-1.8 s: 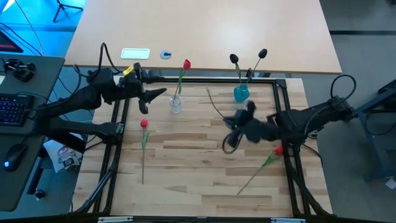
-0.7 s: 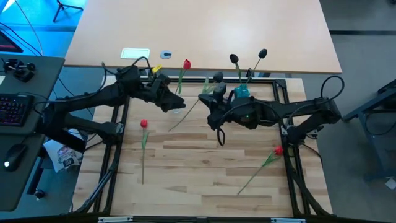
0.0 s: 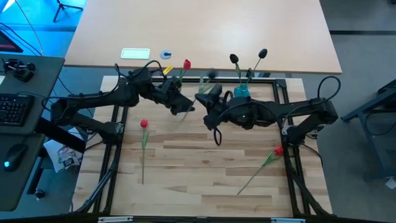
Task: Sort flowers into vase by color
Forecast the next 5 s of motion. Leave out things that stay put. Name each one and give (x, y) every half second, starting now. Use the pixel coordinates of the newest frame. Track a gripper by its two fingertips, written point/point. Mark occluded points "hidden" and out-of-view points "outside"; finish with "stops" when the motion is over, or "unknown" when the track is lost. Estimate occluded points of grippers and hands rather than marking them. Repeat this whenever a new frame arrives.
black tulip: (196, 99) (196, 101) (196, 101) (195, 100) (193, 92) (193, 72) (212, 74) (228, 73) (244, 71) stops
robot's left gripper: (194, 109)/(193, 103) (194, 107)/(193, 102) (195, 105)/(195, 104) (195, 105)/(195, 104) (193, 92)/(193, 92) (190, 78)/(190, 78) (215, 80)/(215, 80) (238, 78)/(238, 78) (245, 73)/(245, 73) stops
robot's right gripper: (197, 96)/(197, 96) (197, 97)/(197, 97) (197, 98)/(197, 98) (197, 98)/(197, 98) (197, 98)/(198, 91) (224, 87)/(232, 77) (240, 85)/(246, 76) (240, 85)/(246, 75) (242, 80)/(249, 71) stops

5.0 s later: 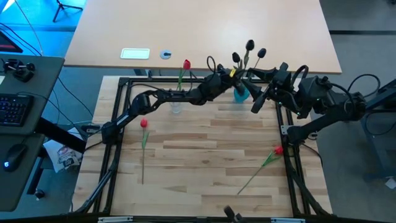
black tulip: (246, 69) (247, 74) (246, 79) (245, 81) (242, 79) (238, 76) stops
robot's left gripper: (245, 70)/(245, 70) (248, 77)/(248, 77) (246, 78)/(248, 80) (242, 79)/(246, 85) (234, 86)/(237, 93) (202, 113)/(205, 120) (147, 137)/(153, 142) (130, 152)/(137, 155) (134, 148)/(142, 149) (142, 145)/(149, 145) (141, 146)/(148, 146)
robot's right gripper: (242, 79)/(250, 70) (243, 76)/(251, 67) (244, 75)/(251, 66) (245, 73)/(253, 63) (245, 72)/(254, 62) (245, 72)/(253, 62) (243, 77)/(250, 70) (240, 84)/(248, 78) (239, 86)/(247, 80) stops

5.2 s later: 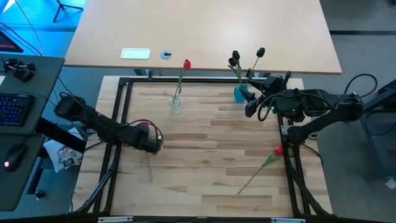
red tulip: (147, 149) (155, 122) (164, 96) (168, 81) (169, 72) (172, 72) (171, 78) (168, 91) (167, 93) stops
robot's left gripper: (146, 145)/(148, 146) (160, 123)/(160, 123) (160, 87)/(160, 87) (167, 81)/(167, 81) (168, 70)/(168, 70) (174, 73)/(174, 73) (172, 74)/(173, 75) (164, 80)/(167, 85) (162, 84)/(165, 91) (146, 72)/(150, 80) (144, 73)/(146, 79)
robot's right gripper: (240, 89)/(248, 82) (240, 87)/(248, 81) (241, 86)/(249, 81) (238, 88)/(246, 83) (237, 89)/(246, 84) (237, 89)/(246, 84) (237, 90)/(246, 85) (238, 91)/(246, 86) (237, 96)/(244, 90) (236, 109)/(243, 103) (243, 165)/(251, 161)

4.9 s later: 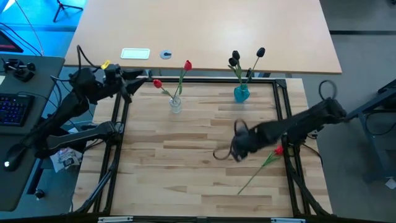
red tulip: (262, 167) (262, 167) (262, 167) (262, 167) (262, 167) (246, 155) (247, 156) (248, 157) (248, 157) (239, 149) (203, 118)
robot's left gripper: (143, 71)/(146, 78) (144, 73)/(145, 79) (142, 71)/(141, 78) (143, 72)/(142, 80) (142, 80)/(138, 89) (159, 101)/(153, 110) (166, 117)/(158, 126) (162, 126)/(153, 135) (160, 125)/(153, 134) (132, 117)/(123, 126) (124, 103)/(117, 112)
robot's right gripper: (240, 152)/(247, 147) (246, 181)/(254, 181) (251, 176)/(260, 176) (271, 165)/(272, 165) (271, 165)/(271, 165) (250, 147)/(250, 147) (251, 142)/(252, 142) (248, 152)/(258, 152) (248, 153)/(257, 154) (250, 151)/(250, 151) (199, 123)/(199, 123)

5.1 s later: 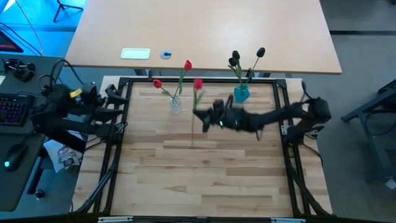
red tulip: (195, 111) (183, 80) (177, 71) (175, 74) (176, 77) (176, 83) stops
robot's left gripper: (129, 102)/(123, 111) (139, 84)/(136, 92) (130, 76)/(128, 85) (122, 73)/(119, 81) (122, 73)/(119, 81) (119, 71)/(117, 80) (123, 75)/(124, 83) (143, 100)/(143, 101) (150, 113)/(150, 113) stops
robot's right gripper: (194, 112)/(194, 112) (173, 79)/(173, 79) (175, 74)/(175, 74) (174, 73)/(174, 73) (174, 77)/(174, 77) (174, 87)/(177, 80) (194, 88)/(196, 80) (217, 86)/(217, 86) (222, 100)/(222, 100) (241, 123)/(241, 123) (244, 126)/(244, 126)

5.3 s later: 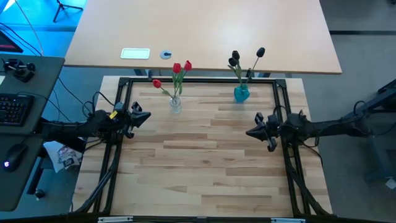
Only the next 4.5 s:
robot's left gripper: (151, 114)/(151, 114) (151, 115)/(151, 115) (152, 115)/(152, 115) (151, 116)/(151, 116) (151, 117)/(151, 117) (155, 121)/(155, 121) stops
robot's right gripper: (246, 133)/(246, 133) (245, 142)/(245, 142) (251, 136)/(251, 136) stops

